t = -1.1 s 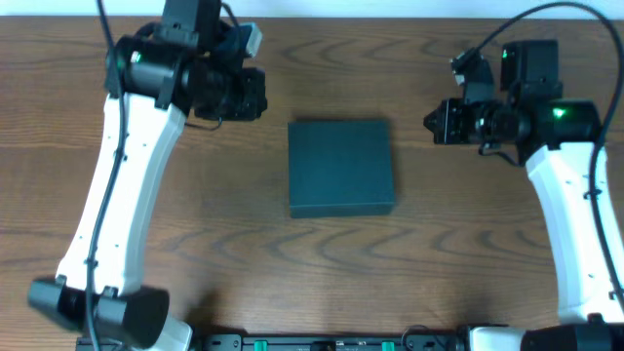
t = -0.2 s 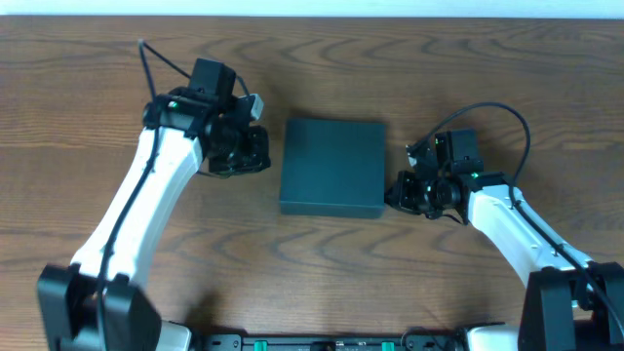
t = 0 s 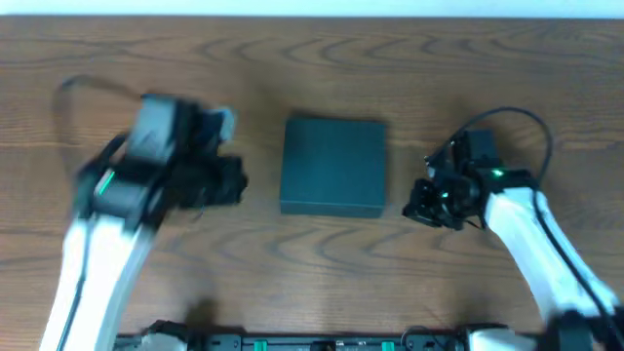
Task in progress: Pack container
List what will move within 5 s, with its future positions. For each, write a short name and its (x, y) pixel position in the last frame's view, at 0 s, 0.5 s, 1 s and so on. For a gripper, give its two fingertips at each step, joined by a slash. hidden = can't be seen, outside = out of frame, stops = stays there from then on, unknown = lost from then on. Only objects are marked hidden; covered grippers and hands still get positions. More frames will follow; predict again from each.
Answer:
robot's left gripper: (243, 183)/(245, 183) (167, 312)/(180, 314) (148, 330)/(200, 330) (141, 255)/(200, 265) (180, 225)/(229, 237) (190, 235)/(235, 241) stops
robot's right gripper: (405, 213)/(405, 213) (444, 293)/(462, 288) (431, 311)/(470, 308) (431, 311)/(469, 308) (431, 311)/(469, 308) (431, 311)/(469, 308) (433, 309)/(472, 306) (431, 250)/(485, 238) (415, 258)/(463, 247) stops

